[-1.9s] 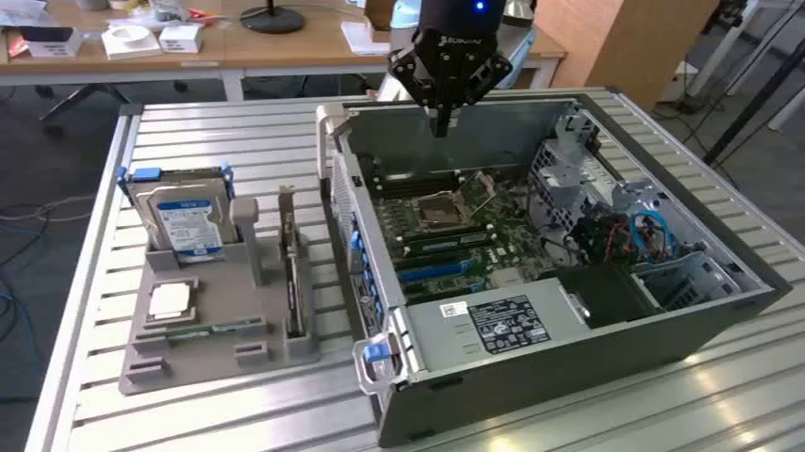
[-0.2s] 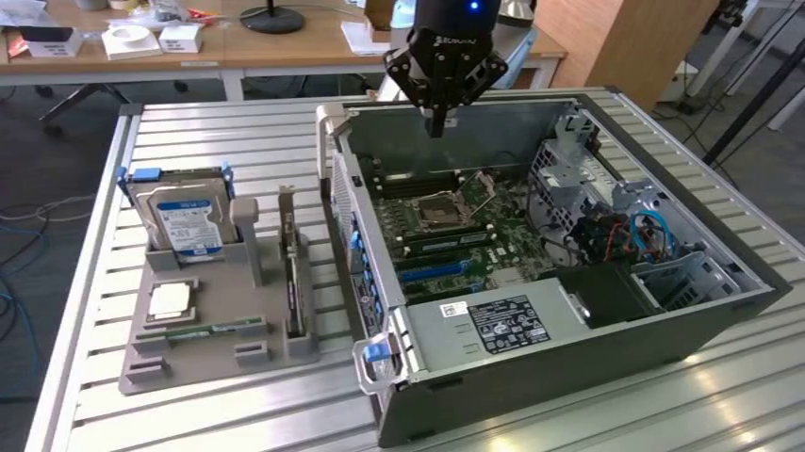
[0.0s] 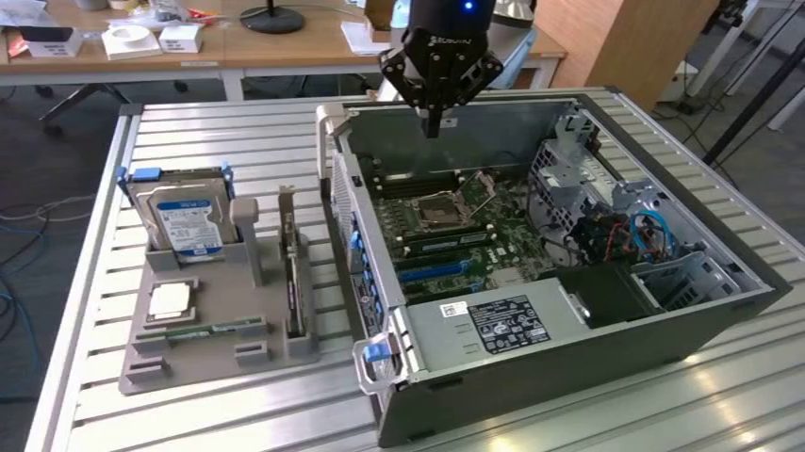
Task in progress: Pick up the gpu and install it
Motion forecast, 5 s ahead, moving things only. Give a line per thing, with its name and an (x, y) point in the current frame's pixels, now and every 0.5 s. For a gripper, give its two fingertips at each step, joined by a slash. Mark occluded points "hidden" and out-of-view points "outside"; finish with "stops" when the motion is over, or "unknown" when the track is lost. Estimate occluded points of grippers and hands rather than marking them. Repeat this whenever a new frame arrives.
gripper: (429, 134)/(428, 134) (415, 135)/(415, 135) (401, 136)/(401, 136) (388, 137)/(387, 137) (375, 138)/(374, 138) (359, 139)/(359, 139) (342, 140)/(342, 140) (326, 141)/(325, 141) (311, 142)/(311, 142) (299, 143)/(298, 143) (297, 143)/(297, 143)

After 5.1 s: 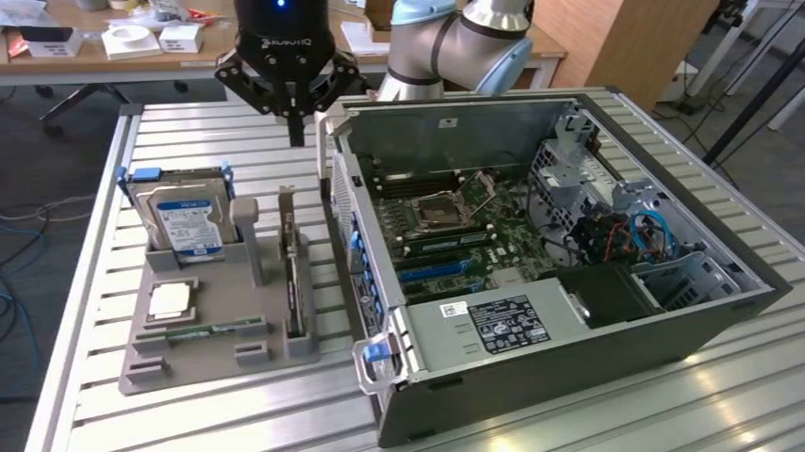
gripper: (297, 143)/(297, 143) (295, 146)/(295, 146) (291, 150)/(290, 150) (289, 156)/(288, 156) (287, 162)/(287, 162) (285, 169)/(285, 169) (283, 175)/(283, 175) (282, 179)/(282, 179) stops

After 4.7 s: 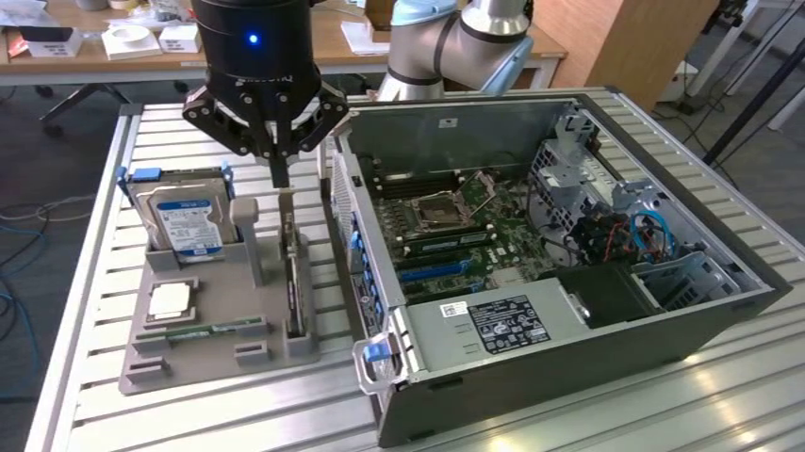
gripper: (282, 184)/(281, 184) (282, 184)/(281, 184) (283, 184)/(280, 184) (293, 183)/(270, 184) (298, 182)/(264, 184) (299, 187)/(265, 189) (299, 194)/(266, 196) (300, 200)/(267, 203) (301, 207)/(268, 209) (301, 213)/(269, 216) (302, 219)/(270, 222)

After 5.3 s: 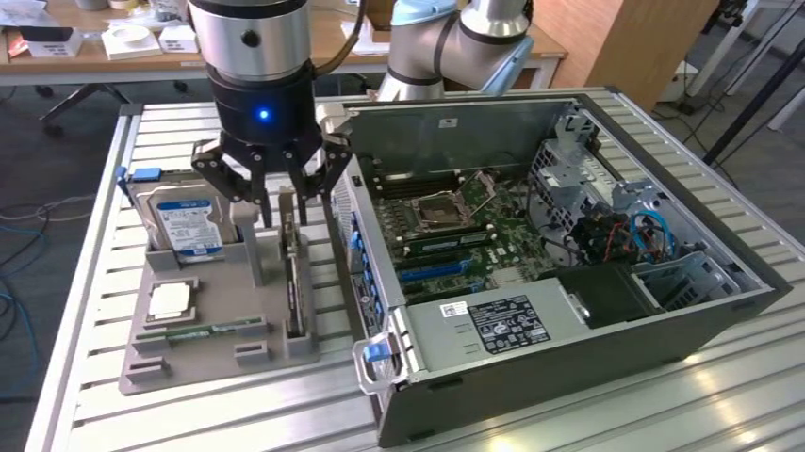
gripper: (302, 221)/(271, 223) (302, 223)/(271, 226) (302, 226)/(272, 229) (303, 229)/(272, 231) (303, 231)/(273, 234) (303, 234)/(273, 237) (303, 238)/(274, 241) (304, 243)/(275, 246) (304, 248)/(275, 251) (305, 253)/(276, 256) (305, 257)/(277, 260)

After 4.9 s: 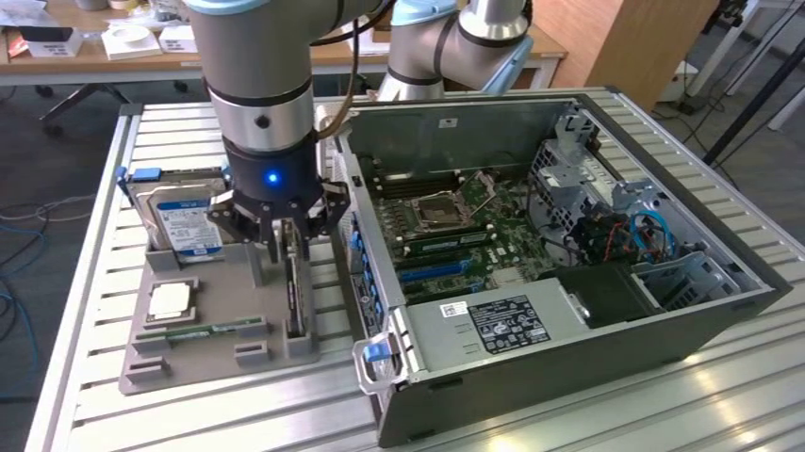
gripper: (305, 256)/(277, 259) (305, 260)/(277, 263) (306, 264)/(278, 267) (306, 268)/(279, 271) (307, 271)/(279, 274) (307, 274)/(280, 277) stops

